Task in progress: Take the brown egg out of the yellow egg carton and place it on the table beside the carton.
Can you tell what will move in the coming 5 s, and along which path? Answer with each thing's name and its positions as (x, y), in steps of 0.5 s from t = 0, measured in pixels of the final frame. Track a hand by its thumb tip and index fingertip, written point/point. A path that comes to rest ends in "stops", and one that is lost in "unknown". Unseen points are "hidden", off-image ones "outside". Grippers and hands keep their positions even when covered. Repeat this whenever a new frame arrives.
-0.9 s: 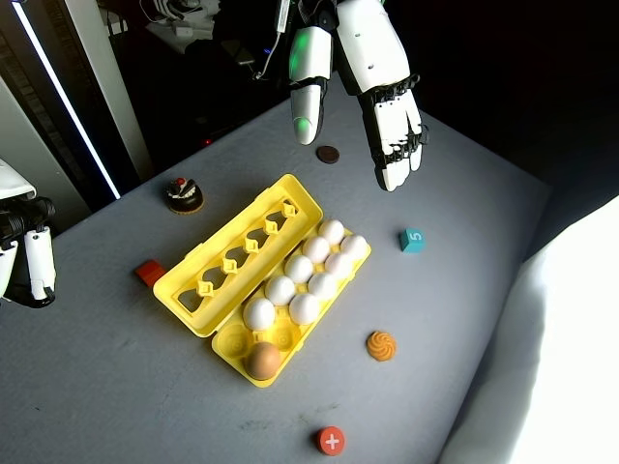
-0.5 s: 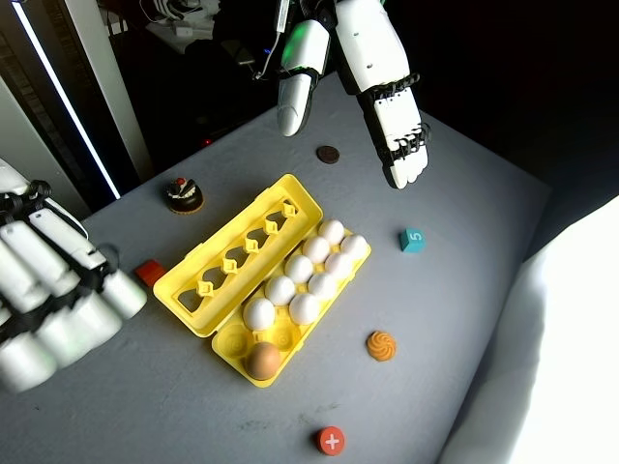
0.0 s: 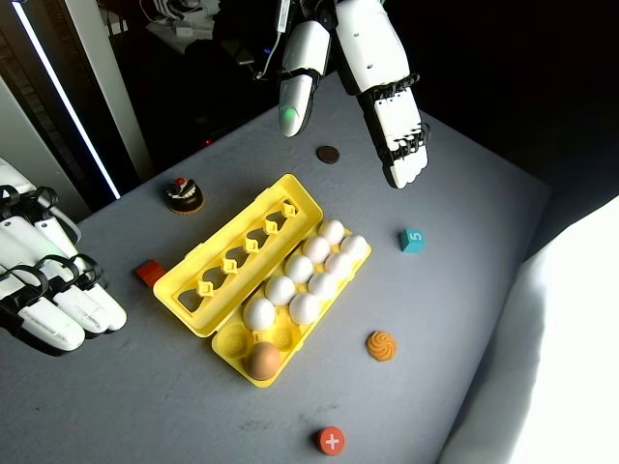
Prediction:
left white robot hand: (58, 290)/(118, 320) (91, 311)/(151, 356) (161, 340)/(215, 394) (256, 367)/(302, 418) (280, 366)/(333, 409) (284, 365)/(345, 404) (281, 360)/(347, 392) (285, 357)/(356, 391) (295, 357)/(369, 397) (267, 397)/(328, 438) (246, 424)/(298, 462)

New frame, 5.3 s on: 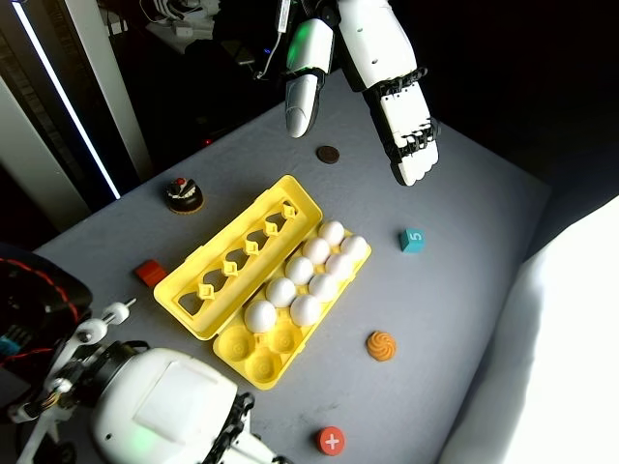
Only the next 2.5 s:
left white robot hand: (240, 428)/(290, 462) (251, 417)/(304, 452) (261, 408)/(317, 443) (269, 401)/(322, 437) (258, 379)/(299, 426) (217, 335)/(233, 410)

